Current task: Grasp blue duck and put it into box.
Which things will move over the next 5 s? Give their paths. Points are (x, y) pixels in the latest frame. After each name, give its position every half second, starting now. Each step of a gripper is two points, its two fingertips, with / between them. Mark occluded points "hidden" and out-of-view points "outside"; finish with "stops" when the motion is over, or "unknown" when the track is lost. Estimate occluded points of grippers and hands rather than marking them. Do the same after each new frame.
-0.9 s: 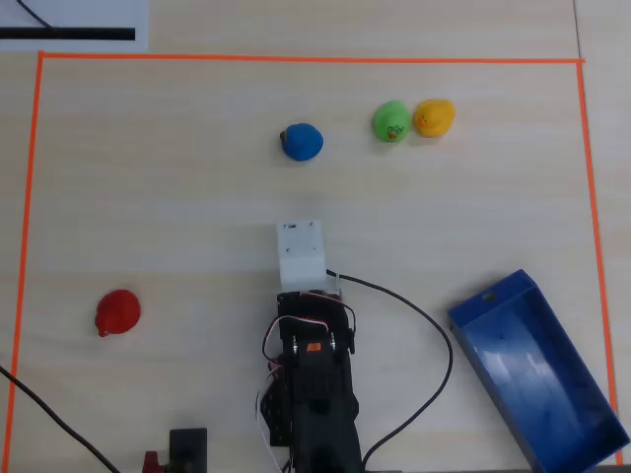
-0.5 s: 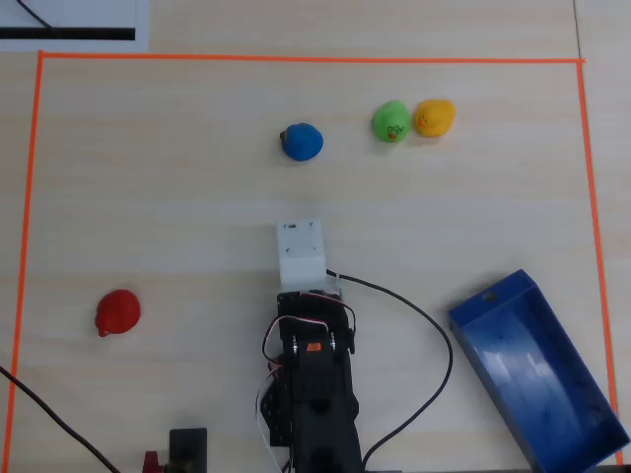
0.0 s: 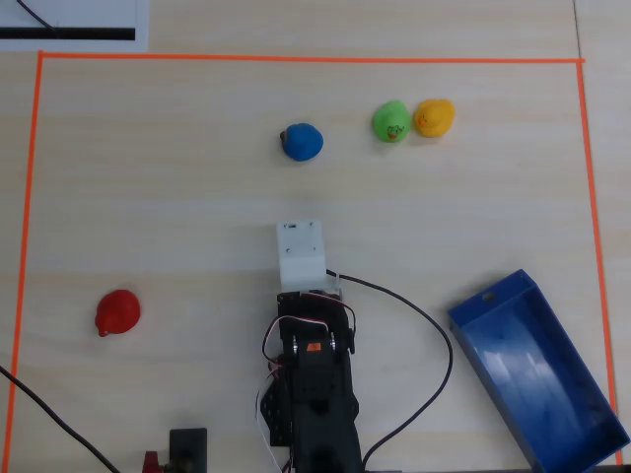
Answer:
blue duck: (302, 142) (302, 142) (302, 142) (302, 142) (302, 142) (302, 142) (302, 142) (302, 142) (341, 132) hidden hidden
black gripper: (308, 313)/(315, 312) (308, 313)/(315, 312) (308, 313)/(315, 312) (308, 313)/(315, 312) (280, 173)/(323, 179) (277, 165)/(326, 170) (275, 156)/(328, 160) (272, 148)/(330, 151) (321, 134)/(361, 139) (414, 203)/(438, 216) (537, 328)/(548, 352)

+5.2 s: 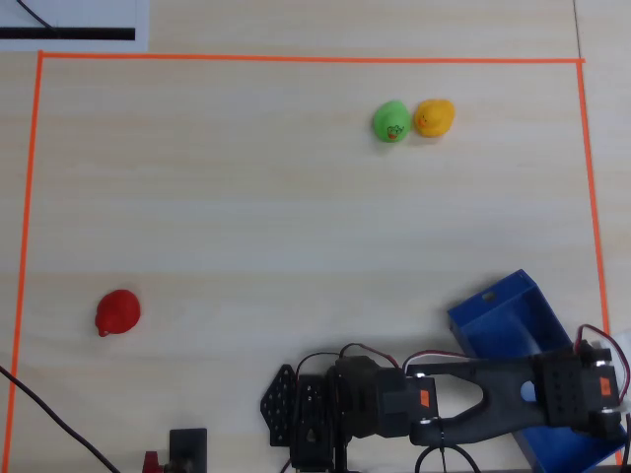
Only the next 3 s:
black gripper: (586, 378)/(592, 406) (554, 384)/(568, 409) (523, 353)/(562, 408) (424, 332)/(449, 362) (325, 312)/(336, 316) (306, 313)/(314, 312) (306, 314)/(314, 313)

